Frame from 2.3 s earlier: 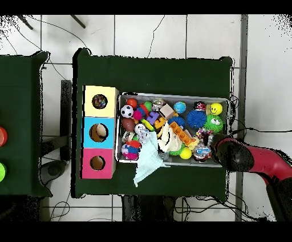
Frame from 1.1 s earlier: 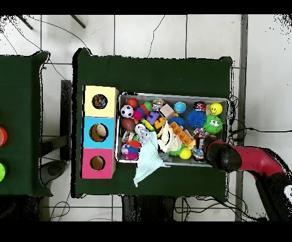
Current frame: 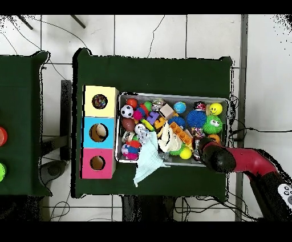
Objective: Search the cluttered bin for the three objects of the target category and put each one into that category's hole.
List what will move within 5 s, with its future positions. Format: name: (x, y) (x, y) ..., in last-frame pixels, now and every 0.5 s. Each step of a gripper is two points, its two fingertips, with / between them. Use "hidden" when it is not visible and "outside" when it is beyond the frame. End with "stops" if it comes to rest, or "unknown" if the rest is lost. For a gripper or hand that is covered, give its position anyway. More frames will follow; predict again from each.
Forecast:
clear bag of colorful small items: (197, 134) (195, 134) (189, 132) (179, 126) (168, 123) (159, 119) hidden hidden hidden (122, 116) (116, 116)
shiny wrapped red round item: (199, 153) (194, 149) (188, 147) (176, 142) (160, 138) (146, 133) hidden hidden (200, 155) stops
gripper: (198, 136)/(198, 136) (194, 139)/(194, 139) (186, 138)/(186, 138) (178, 131)/(178, 131) (167, 128)/(167, 128) (155, 125)/(155, 125) (147, 122)/(147, 122) (135, 120)/(135, 120) (123, 122)/(123, 122) (115, 120)/(115, 120) (108, 118)/(108, 118)

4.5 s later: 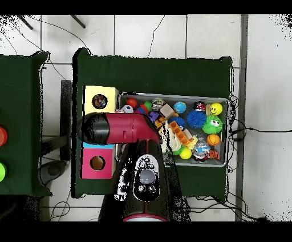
clear bag of colorful small items: (122, 116) (117, 116) (114, 116) (114, 114) (111, 111) (102, 104) (100, 100) (107, 100) (112, 103) (112, 105) (109, 107)
gripper: (115, 120)/(115, 120) (108, 118)/(108, 118) (104, 117)/(104, 117) (105, 116)/(105, 116) (103, 115)/(103, 115) (97, 110)/(97, 110) (97, 106)/(97, 106) (104, 106)/(104, 106) (108, 108)/(108, 108) (107, 111)/(107, 111) (103, 112)/(103, 112)

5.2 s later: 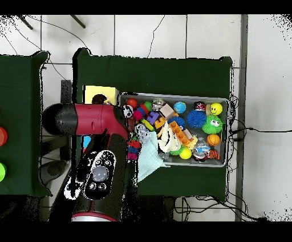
clear bag of colorful small items: (107, 108) (101, 105) (97, 100) (102, 94) (107, 91) (106, 91) (103, 93) (104, 93) (111, 87) (114, 85) (113, 84)
gripper: (102, 113)/(102, 113) (96, 111)/(96, 111) (91, 106)/(91, 106) (97, 98)/(97, 98) (108, 98)/(108, 98) (108, 99)/(108, 99) (99, 102)/(99, 102) (99, 101)/(99, 101) (113, 97)/(113, 97) (116, 94)/(116, 94) (116, 93)/(116, 93)

